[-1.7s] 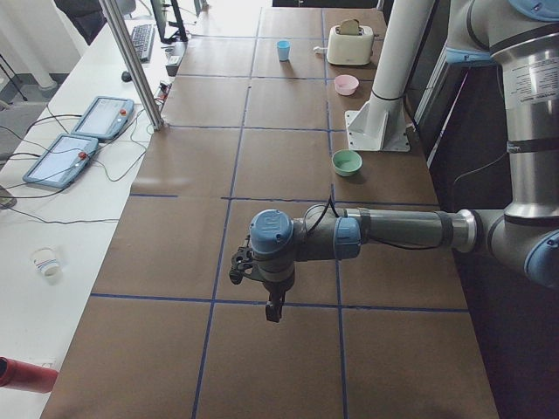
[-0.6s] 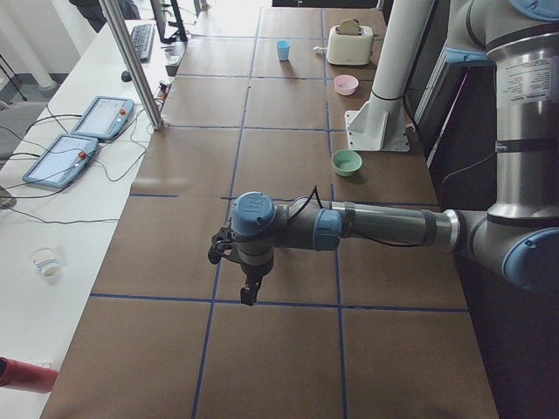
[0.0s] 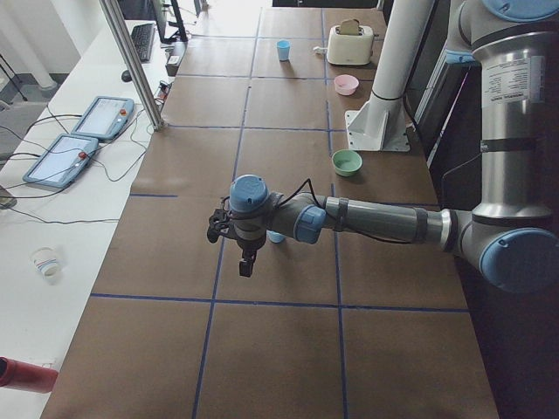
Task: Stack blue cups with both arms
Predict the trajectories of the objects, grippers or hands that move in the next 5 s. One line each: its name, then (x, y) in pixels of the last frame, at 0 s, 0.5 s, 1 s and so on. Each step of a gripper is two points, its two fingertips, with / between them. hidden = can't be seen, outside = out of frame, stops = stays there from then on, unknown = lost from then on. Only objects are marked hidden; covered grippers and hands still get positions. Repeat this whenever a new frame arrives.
light blue cup: (276, 230) (276, 230) (276, 230) (273, 217) (268, 194) (262, 169) (272, 124) stops
robot's left gripper: (251, 271)/(257, 244) (264, 255)/(266, 230) (274, 249)/(275, 226) (279, 245)/(279, 230) (277, 229)/(277, 228) (265, 175)/(265, 174) (274, 128)/(274, 128) (276, 124)/(276, 123) (277, 126)/(276, 121) (276, 124)/(275, 108) (265, 155)/(272, 139)

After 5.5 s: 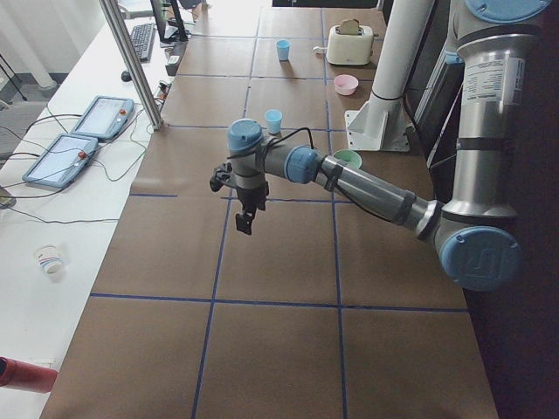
light blue cup: (283, 51) (283, 51) (283, 51) (283, 51) (283, 51) (283, 51) (279, 53) (274, 58) (273, 74) (273, 89) (275, 102)
robot's left gripper: (249, 232)/(262, 210) (270, 306)/(279, 274) (277, 312)/(284, 279) (276, 310)/(284, 277) (276, 310)/(284, 277) (276, 310)/(284, 277) (276, 310)/(284, 277) (277, 311)/(283, 278) (274, 313)/(281, 280) stops
robot's right gripper: (294, 10)/(290, 4) (289, 12)/(287, 7) (282, 25)/(281, 18) (280, 39)/(279, 32) (282, 46)/(281, 39) (284, 52)/(283, 46) (283, 50)/(283, 50) (274, 58)/(274, 58) (270, 72)/(270, 72) (277, 91)/(278, 90) (277, 103)/(278, 103)

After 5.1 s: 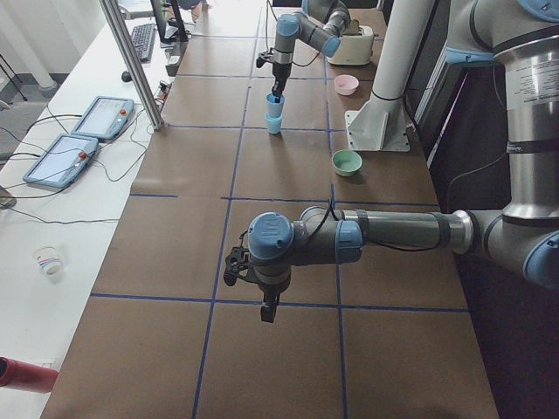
light blue cup: (275, 106) (275, 110) (274, 114) (273, 119) stops
robot's right gripper: (277, 104)/(277, 103) (278, 107)/(279, 105) (276, 109)/(281, 100) (270, 93)/(274, 83) (268, 51)/(267, 43) (284, 18)/(280, 12) (299, 10)/(296, 4) stops

